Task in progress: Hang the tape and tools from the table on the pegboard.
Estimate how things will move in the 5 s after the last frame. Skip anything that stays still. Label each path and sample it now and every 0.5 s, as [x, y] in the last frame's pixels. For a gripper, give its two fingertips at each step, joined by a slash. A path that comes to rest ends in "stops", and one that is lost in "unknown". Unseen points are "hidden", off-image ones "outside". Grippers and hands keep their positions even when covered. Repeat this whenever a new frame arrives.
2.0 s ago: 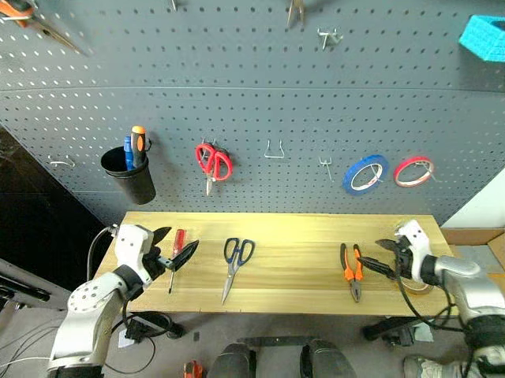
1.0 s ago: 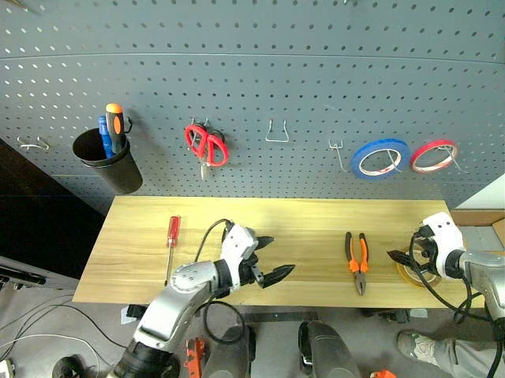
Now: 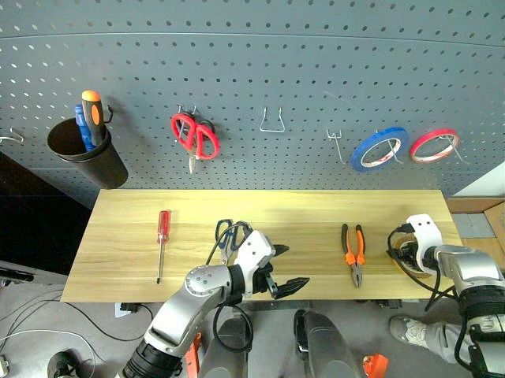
yellow tape roll: [413, 256] [413, 255] [357, 203] [346, 163] [335, 169] [326, 156] stops
orange and black pliers: [354, 255] [355, 254] [353, 253] [346, 250] [347, 250] [347, 250] [347, 249] [346, 249] [350, 250] [344, 237] [315, 172]
blue-handled scissors: [228, 248] [228, 248] [225, 252] [220, 255] [222, 254] [222, 253] [223, 252] [223, 251] stops
red-handled screwdriver: [162, 243] [163, 243] [158, 246] [151, 250] [153, 249] [154, 248] [155, 248] [155, 247] [158, 246] [157, 246] hidden
left gripper: [290, 248]/[310, 279] [284, 224]/[304, 254] [265, 191]/[288, 217] [265, 189]/[287, 214] [262, 195]/[284, 220] [259, 195]/[282, 220] [257, 204]/[279, 230] [256, 229]/[276, 257] [252, 234]/[274, 262] [249, 226]/[271, 253] [233, 193]/[263, 218]
right gripper: [407, 246]/[387, 252] [402, 253]/[393, 258] [352, 215]/[343, 225] [338, 181]/[329, 191] [325, 183]/[316, 191] [315, 170]/[305, 177] [334, 188]/[311, 199] [370, 244]/[343, 252] [365, 246]/[339, 253] [354, 237]/[331, 245] [324, 179]/[304, 192]

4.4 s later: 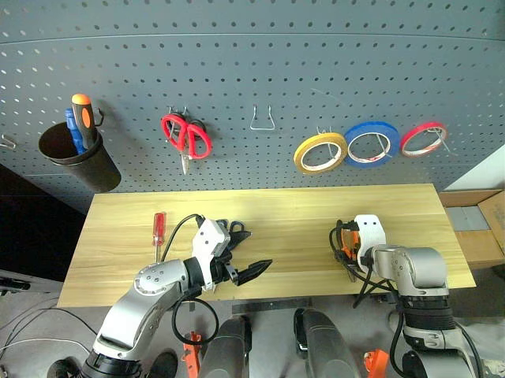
yellow tape roll: [320, 154] [322, 154] [324, 154] [329, 153] [333, 153] [332, 152] [329, 151] stops
orange and black pliers: [350, 250] [321, 185] [292, 120] [269, 61] [258, 60] [258, 79] [266, 99] [269, 107] [268, 109] stops
left gripper: [252, 233]/[273, 260] [237, 199]/[265, 225] [221, 166]/[257, 190] [212, 144]/[252, 168] [207, 155]/[247, 176] [203, 160]/[244, 179] [202, 160]/[243, 180] [194, 174]/[233, 190] [180, 211]/[226, 229] [190, 240]/[233, 258] [201, 245]/[238, 258]
right gripper: [360, 249]/[337, 255] [330, 191]/[309, 203] [300, 133]/[282, 150] [278, 75]/[257, 94] [272, 67]/[246, 84] [273, 83]/[247, 101] [282, 100]/[245, 121] [288, 137]/[253, 164] [284, 209]/[266, 243] [279, 232]/[264, 266] [281, 219]/[263, 252]

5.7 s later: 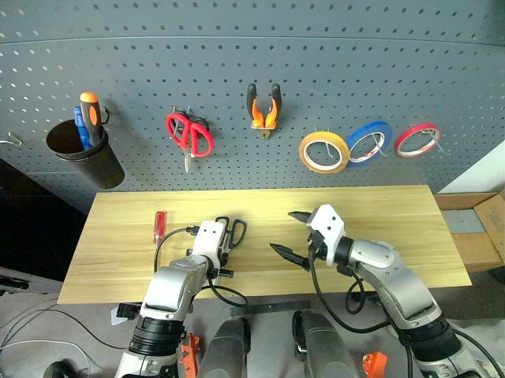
orange and black pliers: [264, 111] [266, 111] [270, 111] [274, 111] [273, 111] [269, 111] [273, 111] stops
blue-handled scissors: [226, 246] [217, 202] [207, 160] [197, 159] [197, 155] [195, 153] [198, 152] [201, 150] [197, 150] stops
red-handled screwdriver: [158, 244] hidden hidden hidden hidden hidden hidden [164, 240] [162, 241] [152, 243] [142, 216]
left gripper: [211, 251]/[225, 255] [207, 215]/[216, 217] [199, 179]/[207, 181] [192, 177]/[201, 180] [189, 174]/[201, 176] [176, 178]/[197, 179] [158, 203]/[182, 205] [140, 229]/[167, 232] [145, 227]/[170, 230] [144, 229]/[160, 231] [138, 204]/[150, 206]
right gripper: [287, 213]/[269, 243] [283, 189]/[265, 222] [280, 163]/[262, 200] [286, 156]/[267, 192] [289, 155]/[268, 191] [286, 162]/[267, 196] [279, 189]/[262, 224] [271, 217]/[258, 251] [274, 217]/[261, 251] [276, 215]/[263, 250] [276, 200]/[264, 237]

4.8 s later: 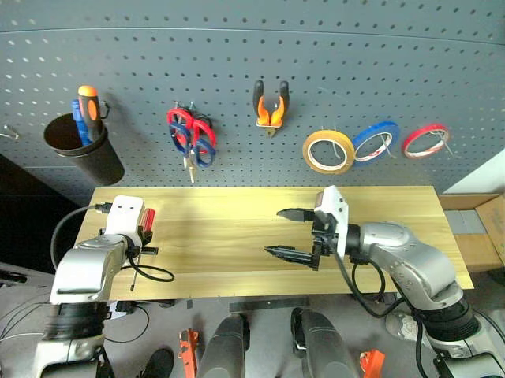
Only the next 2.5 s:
orange and black pliers: [271, 109] [280, 109] stops
blue-handled scissors: [192, 150] [199, 149] stops
red-handled screwdriver: [142, 245] [142, 172] [77, 38] [45, 38] [55, 77] [109, 126]
left gripper: [141, 230]/[150, 232] [133, 166]/[151, 168] [60, 31]/[85, 31] [19, 15]/[50, 15] [18, 50]/[55, 51] [22, 60]/[91, 67]
right gripper: [276, 213]/[264, 249] [275, 179]/[264, 218] [271, 156]/[255, 198] [270, 117]/[252, 154] [270, 122]/[250, 160] [274, 130]/[254, 169]

